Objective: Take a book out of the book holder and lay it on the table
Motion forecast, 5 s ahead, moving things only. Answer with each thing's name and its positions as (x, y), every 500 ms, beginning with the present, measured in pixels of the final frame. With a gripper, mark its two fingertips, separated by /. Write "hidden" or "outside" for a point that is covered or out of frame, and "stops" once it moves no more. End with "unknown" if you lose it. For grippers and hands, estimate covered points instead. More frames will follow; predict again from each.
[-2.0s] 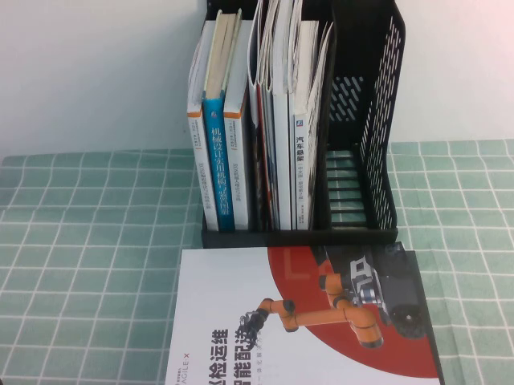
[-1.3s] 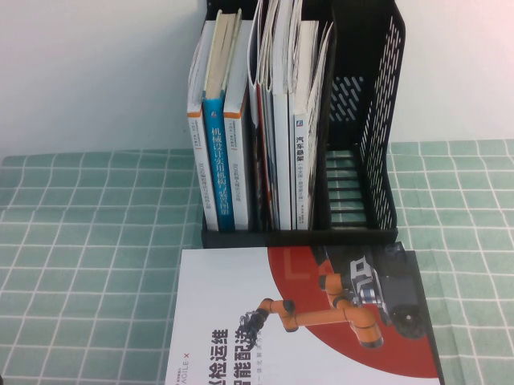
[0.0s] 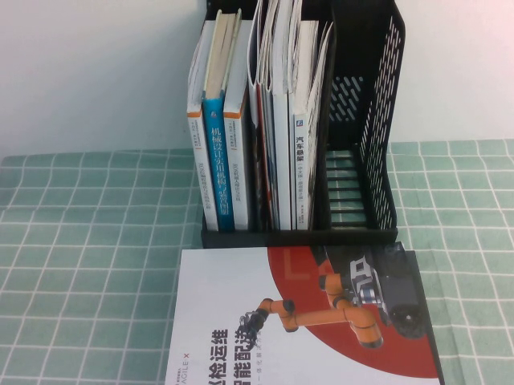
white car suspension book: (304, 128) (304, 128) (304, 128) (304, 128) (300, 128) (296, 128) (292, 128) (288, 128) stops
robot's left gripper: outside (84, 210)/(84, 210) (172, 126)/(172, 126) (299, 136)/(299, 136) (300, 94)/(301, 94) (295, 93)/(295, 93) (285, 83)/(286, 83) (276, 84)/(276, 84) (269, 91)/(269, 91) (268, 92)/(268, 92) (264, 91)/(264, 91)
robot's right gripper: outside outside outside outside (476, 151)/(476, 151) (325, 159)/(337, 148) (289, 153)/(310, 138) (263, 161)/(285, 145) (279, 146)/(304, 132) (279, 137)/(304, 122) (264, 143)/(289, 128)

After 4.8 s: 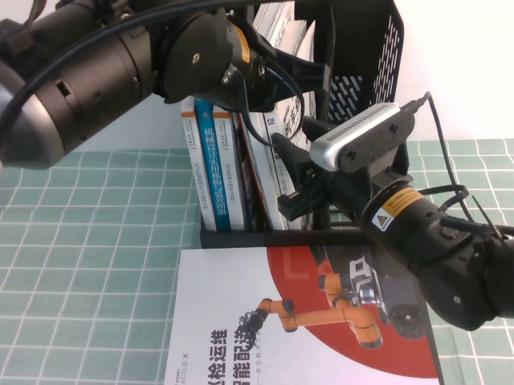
white car suspension book: (285, 128) (288, 129) (291, 129) (296, 128) (307, 128) (315, 128) (317, 127) (322, 123) (346, 63) (346, 116) (332, 195)
robot's left gripper: (268, 91)/(268, 91) (260, 93)/(261, 93) (278, 122)/(278, 122) (287, 129)/(287, 129) (303, 148)/(303, 148) (312, 141)/(312, 141) (314, 142)/(314, 142) (316, 115)/(317, 115) outside outside (62, 178)/(62, 178)
robot's right gripper: (276, 139)/(301, 125) (292, 129)/(320, 116) (301, 117)/(330, 105) (299, 146)/(327, 131) (299, 147)/(327, 133) (300, 181)/(332, 165) (299, 153)/(330, 142) (314, 144)/(324, 141) (338, 54)/(351, 47) (377, 18)/outside (310, 198)/(313, 181)

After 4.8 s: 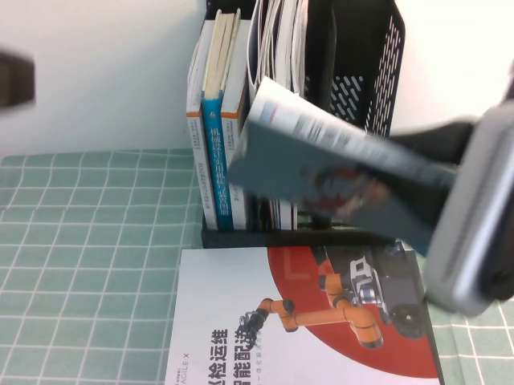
white car suspension book: (341, 167) (318, 238) (297, 295) (291, 300) (293, 314) (294, 318) stops
robot's left gripper: (38, 89)/(38, 89) (78, 247)/(79, 247) (87, 253)/(87, 253) (89, 242)/(89, 242) (86, 194)/(86, 194) (13, 143)/(13, 144) (74, 288)/(74, 288) (98, 351)/(98, 351) (105, 370)/(105, 370) (3, 344)/(4, 344) outside
robot's right gripper: (358, 158)/(364, 139) (259, 230)/(258, 216) (267, 349)/(265, 335) (248, 356)/(249, 339) outside/(249, 326) (404, 230)/(406, 223) outside outside outside stops

